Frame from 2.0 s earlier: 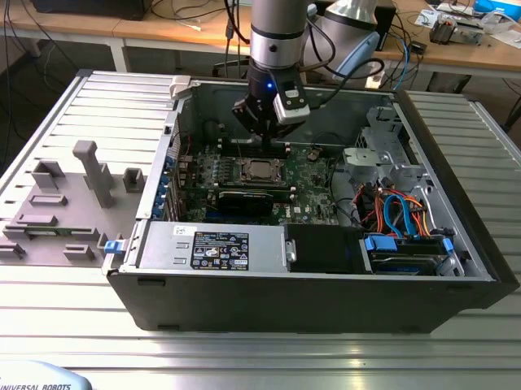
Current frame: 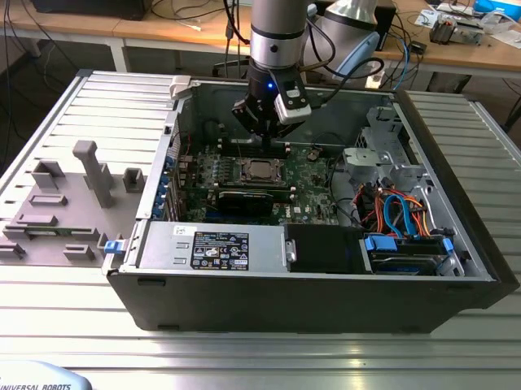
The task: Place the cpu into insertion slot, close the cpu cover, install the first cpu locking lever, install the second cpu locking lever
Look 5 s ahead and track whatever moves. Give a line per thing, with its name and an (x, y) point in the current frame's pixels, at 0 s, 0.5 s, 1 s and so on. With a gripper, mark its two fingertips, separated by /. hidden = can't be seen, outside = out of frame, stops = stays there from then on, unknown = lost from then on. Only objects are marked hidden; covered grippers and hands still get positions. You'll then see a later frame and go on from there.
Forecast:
gripper: (266, 150)/(265, 150) (266, 150)/(265, 150) (265, 150)/(265, 150) (262, 150)/(261, 150) (258, 150)/(257, 150) (250, 150)/(250, 150) (249, 150)/(248, 150) (248, 150)/(248, 150) (248, 150)/(248, 150) (244, 149)/(244, 149) (236, 149)/(235, 149)

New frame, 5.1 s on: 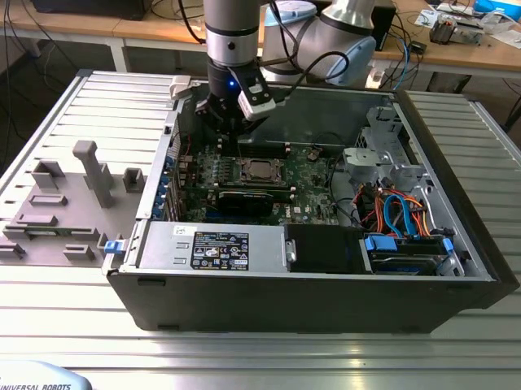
metal cpu locking lever: (239, 150) (239, 150) (239, 150) (239, 150) (239, 150) (239, 150) (239, 150) (240, 150) (243, 150) (256, 152) (258, 152)
gripper: (233, 149)/(233, 149) (229, 148)/(228, 148) (228, 145)/(228, 145) (228, 145)/(228, 145) (228, 145)/(228, 145) (227, 144)/(227, 144) (227, 141)/(227, 141) (229, 139)/(228, 139) (237, 139)/(236, 139) (244, 139)/(244, 139) (246, 140)/(246, 140)

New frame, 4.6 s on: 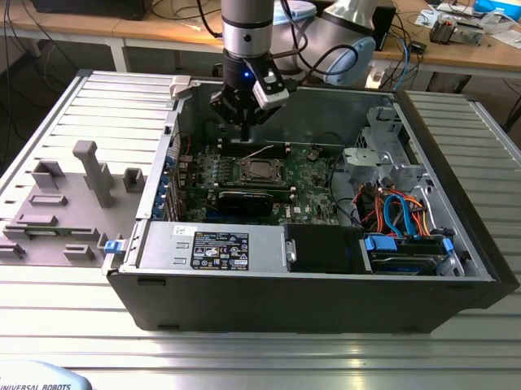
gripper: (245, 140)/(245, 140) (246, 140)/(246, 140) (247, 140)/(247, 140) (247, 140)/(247, 140) (247, 139)/(247, 139) (250, 140)/(250, 140) (252, 143)/(252, 143) (252, 144)/(252, 144) (253, 145)/(253, 145) (258, 146)/(258, 146) (259, 146)/(259, 146)

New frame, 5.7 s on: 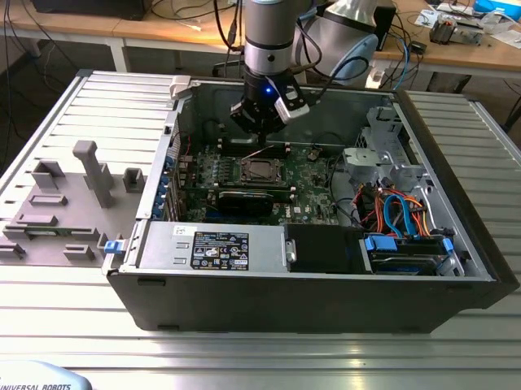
gripper: (261, 146)/(261, 146) (264, 147)/(264, 147) (265, 148)/(265, 148) (266, 150)/(266, 150) (266, 151)/(266, 151) (266, 151)/(266, 151) (266, 151)/(266, 151) (267, 153)/(267, 153) (267, 154)/(267, 154) stops

